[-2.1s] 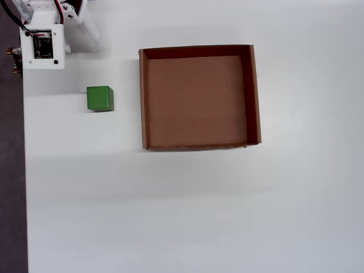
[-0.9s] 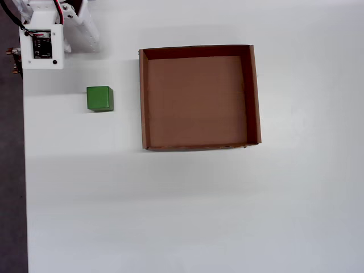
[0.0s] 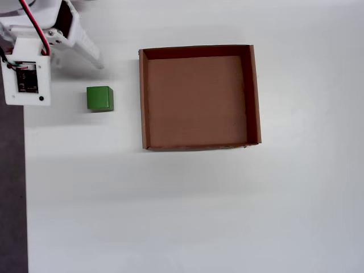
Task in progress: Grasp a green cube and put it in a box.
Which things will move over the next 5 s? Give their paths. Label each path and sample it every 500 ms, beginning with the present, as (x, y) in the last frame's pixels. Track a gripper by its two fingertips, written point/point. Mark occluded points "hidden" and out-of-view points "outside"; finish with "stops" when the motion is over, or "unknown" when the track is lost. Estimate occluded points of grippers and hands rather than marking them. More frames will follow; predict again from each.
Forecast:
green cube: (100, 99) (100, 99) (100, 99) (100, 99) (99, 101) (96, 109) (117, 116) (164, 98) hidden hidden hidden
white robot gripper: (64, 69)/(102, 68) (66, 98)/(109, 101) (82, 101)/(125, 103) (87, 101)/(122, 102) (87, 102)/(114, 103) (83, 109)/(111, 111) (103, 118)/(133, 116) (151, 104)/(181, 97) (163, 101)/(195, 95) (166, 101)/(200, 96) (169, 102)/(205, 98)

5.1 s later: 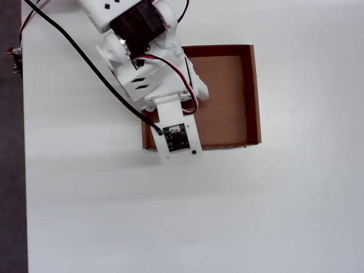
white robot gripper: (170, 102)/(206, 98) (129, 113)/(161, 113) (77, 90)/(105, 91) (58, 48)/(77, 49) (60, 50)/(78, 50) (57, 50)/(77, 53) (57, 51)/(80, 53) (59, 52)/(85, 54) stops

